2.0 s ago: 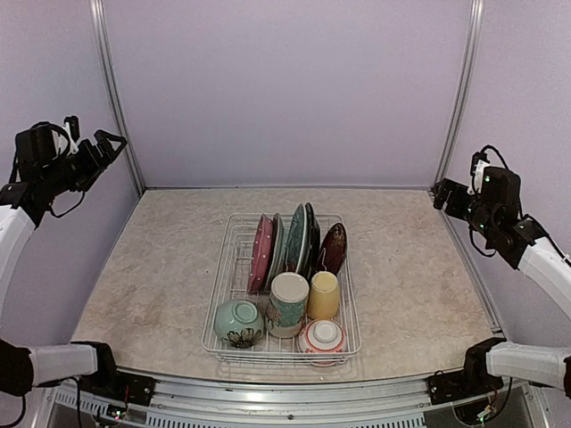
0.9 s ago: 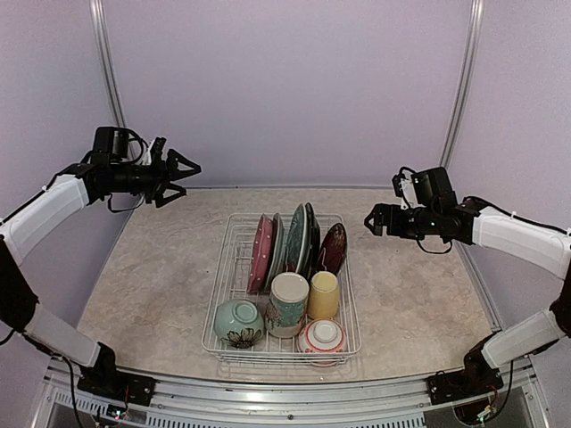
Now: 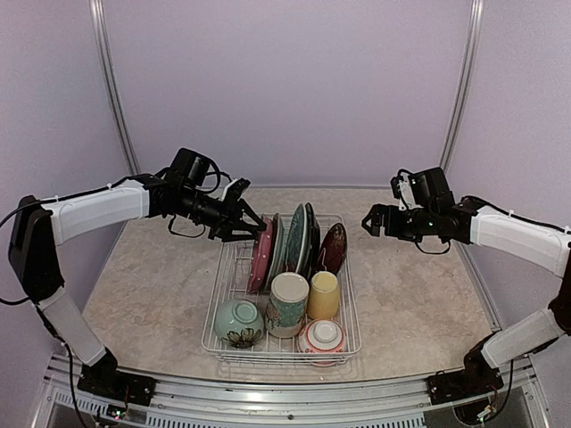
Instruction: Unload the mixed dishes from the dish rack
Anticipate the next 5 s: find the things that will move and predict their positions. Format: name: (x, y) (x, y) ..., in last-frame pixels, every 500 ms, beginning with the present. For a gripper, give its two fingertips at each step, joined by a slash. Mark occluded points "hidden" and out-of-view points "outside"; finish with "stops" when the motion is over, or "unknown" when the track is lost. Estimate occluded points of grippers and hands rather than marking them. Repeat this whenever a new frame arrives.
pink polka dot plate: (260, 254) (260, 254) (260, 254) (260, 254) (258, 252) (255, 246) (253, 229) (227, 218) (171, 209) (150, 216) (152, 228)
robot's left gripper: (259, 236)/(265, 228) (265, 243)/(269, 240) (268, 242)/(272, 240) (267, 239)/(269, 239) (261, 238)/(262, 238) (257, 229)/(258, 228) (255, 207)/(256, 207) (231, 187)/(232, 186) (184, 174)/(185, 173) (162, 196)/(164, 195) (173, 209)/(175, 208)

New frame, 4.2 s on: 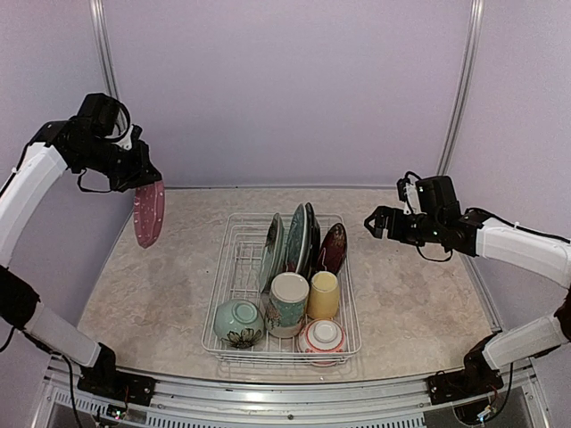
pink polka dot plate: (149, 210) (151, 221) (153, 232) (155, 238) stops
robot's left gripper: (159, 179)/(161, 178) (168, 203)/(169, 203) (176, 214)/(177, 214) (178, 220)/(183, 219) (177, 211)/(194, 203) (231, 192)/(253, 176) (267, 219)/(299, 221) (270, 229)/(292, 233) (272, 234)/(287, 236) (280, 236)/(285, 236) (282, 238)/(287, 238)
robot's right gripper: (365, 223)/(394, 230) (366, 225)/(395, 231) (362, 234)/(392, 239) (363, 237)/(394, 243) (356, 224)/(388, 231) (353, 228)/(387, 233) (359, 225)/(393, 230) (365, 223)/(399, 229) (369, 225)/(402, 233) stops

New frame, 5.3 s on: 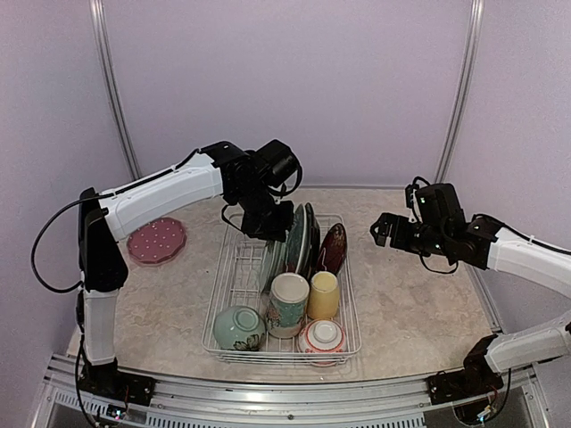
light green flower plate: (272, 254) (271, 253) (264, 238) (208, 204) (143, 210) (147, 229) (144, 234) (147, 236) (153, 239) stops
robot's left gripper: (282, 241)/(285, 241) (279, 240)/(281, 240) (271, 223)/(274, 223) (218, 177)/(220, 176) (153, 196)/(155, 196) (167, 222)/(169, 222) (164, 230)/(166, 231) (164, 233)/(171, 236) (163, 234)/(180, 242) (159, 219)/(183, 226) (182, 201)/(210, 193)

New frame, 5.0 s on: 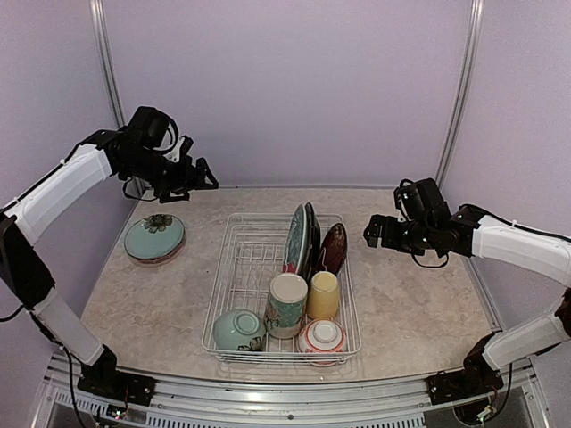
red and teal plate: (295, 245) (295, 245) (295, 245) (295, 245) (295, 246) (294, 247) (293, 247) (292, 244) (292, 243) (292, 237) (280, 225)
robot's left gripper: (190, 197)/(218, 187) (272, 218)/(289, 212) (303, 233)/(312, 233) (299, 237)/(310, 238) (296, 238)/(310, 239) (294, 238)/(306, 239) (291, 242)/(302, 242) (295, 238)/(299, 238) (295, 235)/(298, 235) (296, 225)/(299, 225) (282, 203)/(285, 202)

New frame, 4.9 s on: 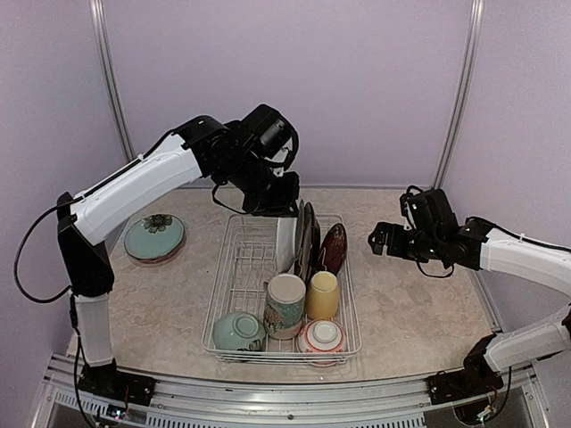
red and teal plate: (288, 230) (240, 200) (181, 204) (145, 220) (144, 231) (143, 233) (145, 236) (147, 238) (151, 239) stops
robot's left gripper: (292, 214)/(295, 213) (242, 184)/(245, 185) (176, 183)/(178, 184) (164, 212)/(166, 213) (162, 224)/(164, 225) (159, 224)/(166, 228) (162, 234)/(172, 238) (160, 239)/(176, 244) (159, 239)/(182, 244) (160, 218)/(192, 219) (212, 202)/(245, 197)

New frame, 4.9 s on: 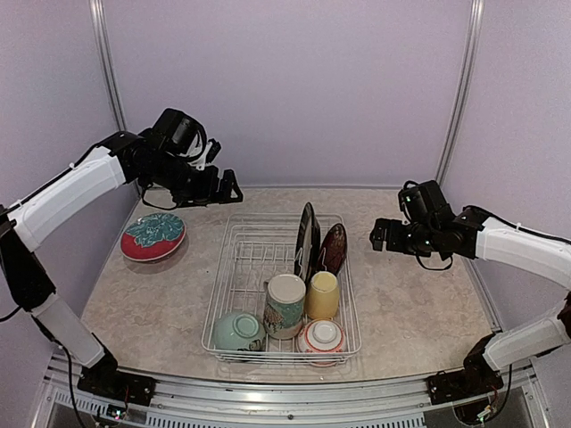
black-rimmed plate: (307, 244) (307, 244) (308, 245) (309, 245) (309, 247) (310, 247) (309, 243) (297, 228) (248, 199) (162, 175) (141, 212)
robot's left gripper: (208, 202)/(241, 199) (276, 203)/(309, 194) (299, 228)/(332, 228) (307, 233)/(324, 235) (317, 240)/(322, 240) (318, 238)/(323, 238) (319, 238)/(323, 239) (294, 180)/(298, 179) (265, 178)/(269, 177) (163, 177)/(167, 178) (159, 208)/(162, 210)

